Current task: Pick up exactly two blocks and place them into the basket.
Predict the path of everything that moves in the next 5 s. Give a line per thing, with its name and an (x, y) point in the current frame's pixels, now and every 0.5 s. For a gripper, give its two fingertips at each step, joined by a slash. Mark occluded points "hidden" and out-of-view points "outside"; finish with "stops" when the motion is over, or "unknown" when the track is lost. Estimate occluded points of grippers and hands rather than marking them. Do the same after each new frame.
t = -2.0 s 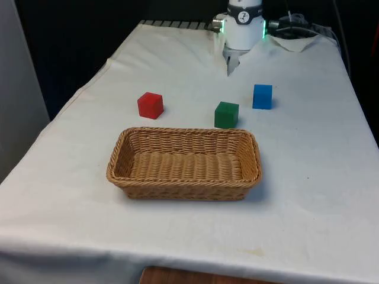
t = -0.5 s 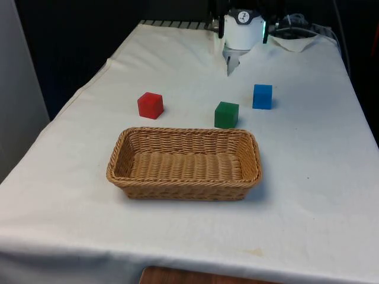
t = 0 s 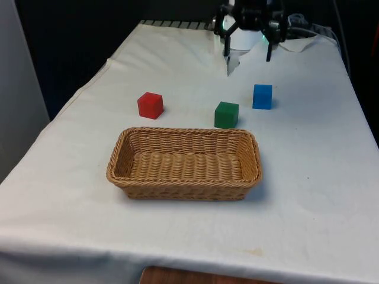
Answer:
black two-finger gripper: (226, 56)/(268, 61) (221, 72)/(260, 79) (220, 88)/(257, 96) (216, 96)/(252, 106) (212, 104)/(247, 116) (212, 114)/(242, 124) (215, 121)/(238, 128) (216, 121)/(238, 128) (216, 121)/(238, 128) (214, 120)/(239, 128) (212, 118)/(243, 128)

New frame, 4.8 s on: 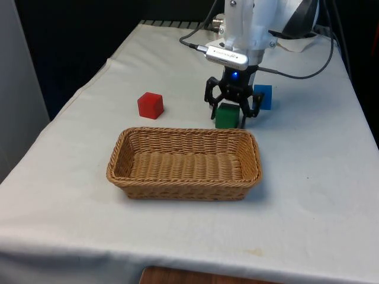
green block: (227, 116) (227, 116) (227, 116) (227, 116) (229, 110) (232, 97) (235, 82) (234, 69) (230, 77) (226, 90) (222, 113)
black two-finger gripper: (213, 119)/(242, 128) (210, 116)/(245, 128) (213, 115)/(241, 124) (216, 115)/(238, 121) (217, 108)/(239, 114) (220, 94)/(243, 100) (223, 80)/(246, 84) (221, 67)/(246, 72) (216, 74)/(242, 79) (212, 87)/(239, 94) (208, 110)/(236, 118)

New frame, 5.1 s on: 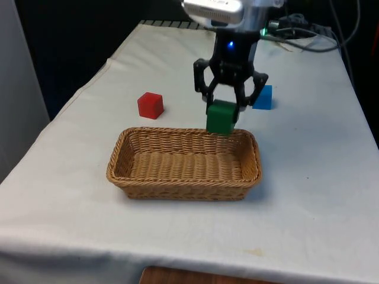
green block: (221, 117) (207, 144) (201, 159) stops
black two-finger gripper: (208, 114)/(235, 122) (193, 140)/(220, 149) (183, 149)/(220, 160) (185, 142)/(229, 154) (197, 123)/(241, 135) (211, 108)/(255, 119) (222, 104)/(267, 114) (232, 102)/(277, 111) (239, 101)/(284, 107) (242, 100)/(285, 105) (244, 98)/(286, 101)

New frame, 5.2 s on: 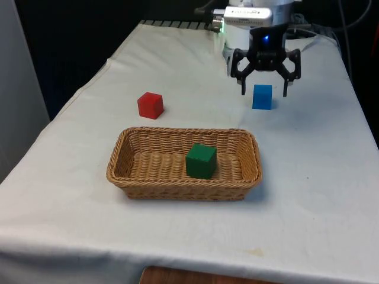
blue block: (262, 97) (262, 97) (262, 97) (262, 97) (262, 97) (262, 97) (262, 97) (262, 97) (258, 97) (267, 94) (279, 88)
black two-finger gripper: (243, 94)/(285, 96) (239, 92)/(279, 92) (236, 91)/(274, 90) (232, 89)/(269, 89) (230, 88)/(266, 88) (236, 90)/(271, 90) (242, 92)/(277, 91) (243, 97)/(274, 98) (248, 101)/(269, 101) (256, 98)/(278, 97) (268, 94)/(290, 92)

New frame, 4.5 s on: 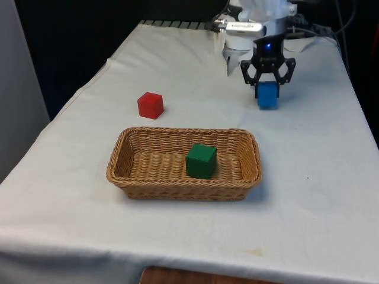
blue block: (267, 94) (279, 88) (288, 83) (287, 77) (285, 72) (280, 69) (272, 69) (264, 68) (255, 66) (241, 67) (227, 72)
black two-finger gripper: (256, 98)/(278, 97) (268, 94)/(290, 92) (276, 89)/(300, 86) (275, 84)/(299, 81) (274, 79)/(298, 75) (268, 76)/(293, 73) (260, 75)/(285, 72) (251, 74)/(277, 72) (242, 72)/(269, 71) (228, 73)/(255, 73) (214, 77)/(241, 78)

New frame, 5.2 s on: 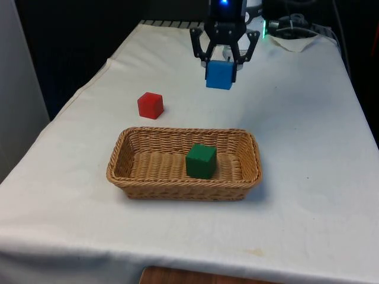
blue block: (220, 75) (205, 86) (191, 96) (180, 107) (172, 120) (162, 134) (160, 143) (159, 153) stops
black two-finger gripper: (207, 79)/(234, 82) (192, 89)/(219, 94) (177, 99)/(204, 105) (166, 109)/(193, 117) (158, 120)/(185, 128) (149, 134)/(175, 143) (147, 127)/(181, 139) (146, 120)/(186, 135) (165, 101)/(208, 114) (183, 91)/(229, 102) (200, 82)/(247, 91)

